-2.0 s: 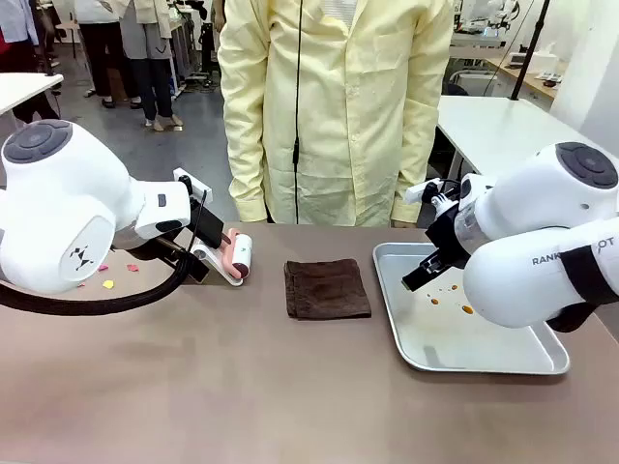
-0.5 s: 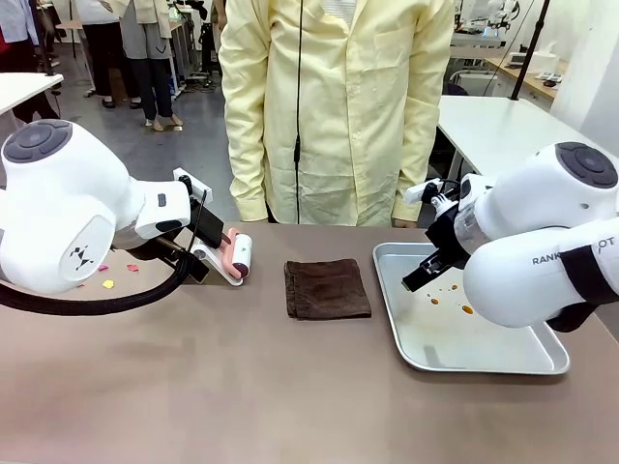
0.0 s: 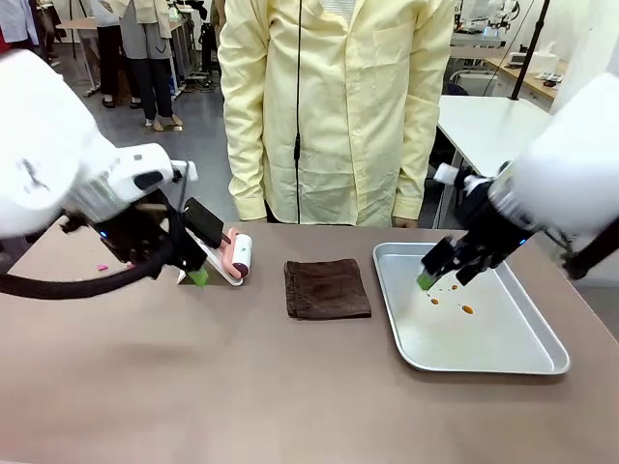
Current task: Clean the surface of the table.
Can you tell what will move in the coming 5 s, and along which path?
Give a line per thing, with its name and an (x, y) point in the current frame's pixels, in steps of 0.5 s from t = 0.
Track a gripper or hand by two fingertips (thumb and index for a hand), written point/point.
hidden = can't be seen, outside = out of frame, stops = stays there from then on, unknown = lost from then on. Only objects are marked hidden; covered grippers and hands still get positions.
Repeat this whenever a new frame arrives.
robot's left gripper: (205, 285)/(164, 277) (142, 191)/(107, 217) (7, 147)/outside outside outside (19, 146)/(7, 189) (93, 162)/(67, 191) (172, 186)/(144, 209) (193, 202)/(165, 223) (194, 198)/(166, 219) (204, 210)/(176, 232)
robot's right gripper: (456, 282)/(419, 287) (522, 250)/(499, 210) outside outside outside (597, 243)/(602, 196) (455, 242)/(435, 211) (373, 292)/(337, 279) (371, 291)/(334, 275) (369, 290)/(332, 274) (361, 277)/(324, 267)

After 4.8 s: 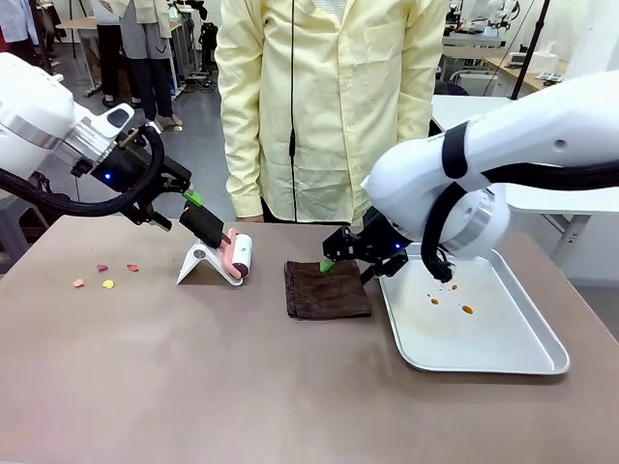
pink lint roller with black handle: (219, 240) (219, 240) (219, 240) (219, 240) (219, 240) (221, 241) (223, 233) (226, 225) (141, 192) (59, 175) (1, 210)
brown cloth: (327, 289) (327, 289) (327, 289) (327, 289) (327, 289) (324, 290) (320, 289) (316, 287) (378, 252) (456, 219) (574, 214)
robot's left gripper: (202, 206)/(174, 228) (206, 205)/(178, 228) (208, 204)/(182, 229) (208, 203)/(182, 228) (201, 220)/(198, 222) (201, 220)/(198, 222) (202, 218)/(196, 224) (206, 203)/(201, 210) (161, 176)/(160, 185) outside/(0, 168) outside
robot's right gripper: (360, 282)/(323, 268) (367, 280)/(328, 273) (367, 284)/(327, 279) (365, 289)/(326, 284) (348, 290)/(338, 288) (340, 289)/(337, 288) (340, 289)/(337, 289) (327, 273)/(325, 271) (342, 218)/(342, 215) (457, 190)/(458, 187) (596, 183)/(598, 179)

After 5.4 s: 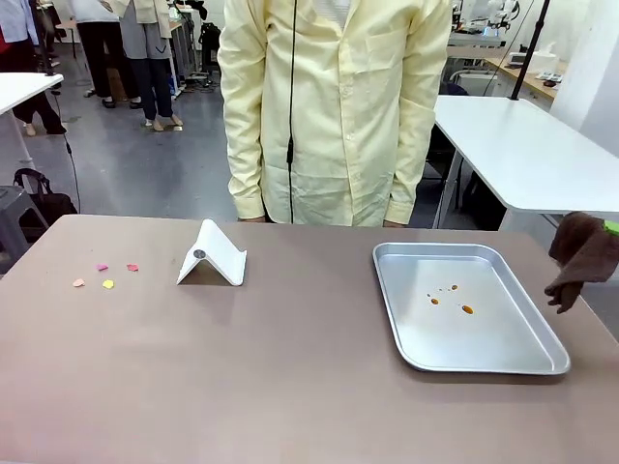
pink lint roller with black handle: hidden hidden hidden hidden hidden hidden hidden hidden (8, 273) (14, 273) (28, 271)
hand on the left: (264, 233)/(256, 244) (264, 233)/(256, 244) (263, 231)/(256, 241) (251, 206)/(250, 215) (210, 195)/(183, 201) (183, 195)/(135, 199) (183, 196)/(136, 200) (184, 197)/(138, 202) (184, 199)/(139, 204) (184, 200)/(139, 206) (189, 200)/(152, 208)

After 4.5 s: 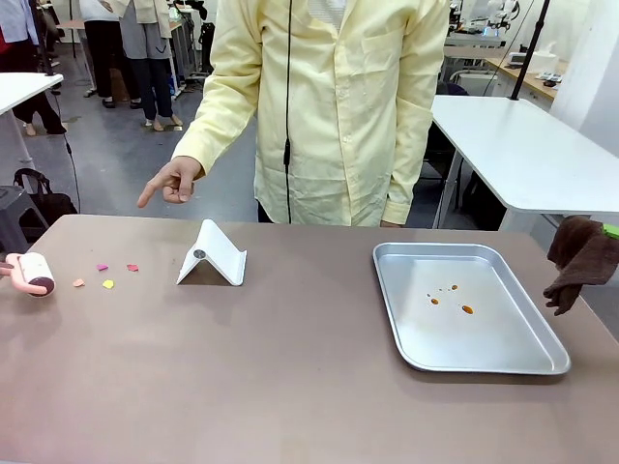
pink lint roller with black handle: (14, 273) (28, 271) (45, 268) (72, 262) (89, 251) (58, 222) (27, 194) (18, 198) (8, 203) (1, 206) (1, 206)
magenta paper scrap: (103, 267) (103, 267) (103, 267) hidden (109, 242) (86, 206) (62, 169) hidden hidden hidden hidden
yellow paper scrap: (108, 284) (108, 284) (108, 284) hidden (120, 255) (90, 225) (60, 195) hidden hidden hidden hidden
hand on the left: (184, 200)/(139, 206) (189, 200)/(152, 208) (221, 207)/(200, 213) outside outside outside outside outside outside outside outside
robot's left gripper: outside outside (6, 258)/(2, 268) (31, 255)/(26, 264) (73, 248)/(68, 256) (74, 225)/(71, 235) outside outside outside stops

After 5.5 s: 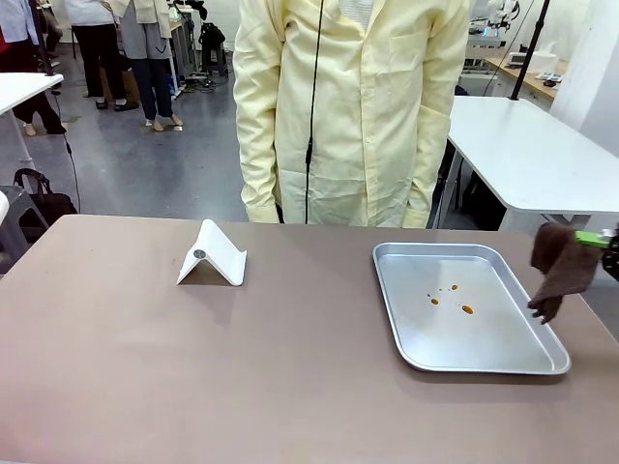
brown cloth: (563, 267) (508, 271) (492, 287) (475, 298) (462, 298) (448, 300) (436, 303) (430, 305) (449, 300) (466, 287) (497, 267)
robot's right gripper: (576, 241)/(577, 237) (506, 251)/(506, 249) (493, 265)/(491, 264) (469, 288)/(467, 286) (450, 290)/(449, 288) (430, 294)/(429, 292) (409, 301)/(408, 299) (410, 300)/(409, 299) (438, 291)/(437, 290) (467, 269)/(466, 267) (498, 239)/(499, 237)

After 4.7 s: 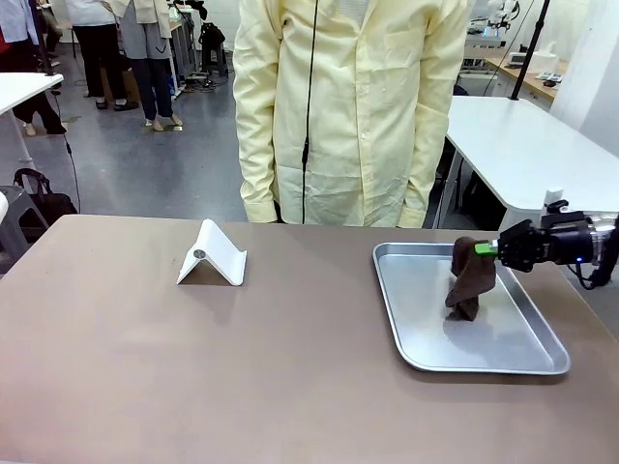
pink lint roller with black handle: (1, 206) (1, 206) (1, 206) (1, 206) (1, 206) (1, 207) (2, 208) (43, 216) (133, 188) (181, 195) (194, 204)
brown cloth: (471, 276) (514, 261) (569, 290) (560, 292) (561, 290) (551, 290) (542, 291) (473, 276) (369, 267) (332, 286) (330, 289)
magenta paper scrap: hidden hidden hidden hidden hidden hidden hidden (112, 204) (186, 183) (225, 202) (234, 213)
yellow paper scrap: hidden hidden hidden hidden hidden hidden hidden (99, 234) (185, 204) (225, 220) (231, 232)
robot's left gripper: outside outside outside outside outside outside outside outside (89, 153)/(84, 167) (162, 164)/(155, 173) (177, 181)/(169, 188)
robot's right gripper: (474, 254)/(474, 252) (525, 235)/(527, 232) (581, 260)/(583, 256) (573, 262)/(575, 259) (574, 261)/(576, 257) (574, 261)/(576, 258) (568, 263)/(570, 259) (487, 253)/(488, 250) (373, 237)/(373, 234) (327, 261)/(326, 259) (329, 261)/(328, 259)

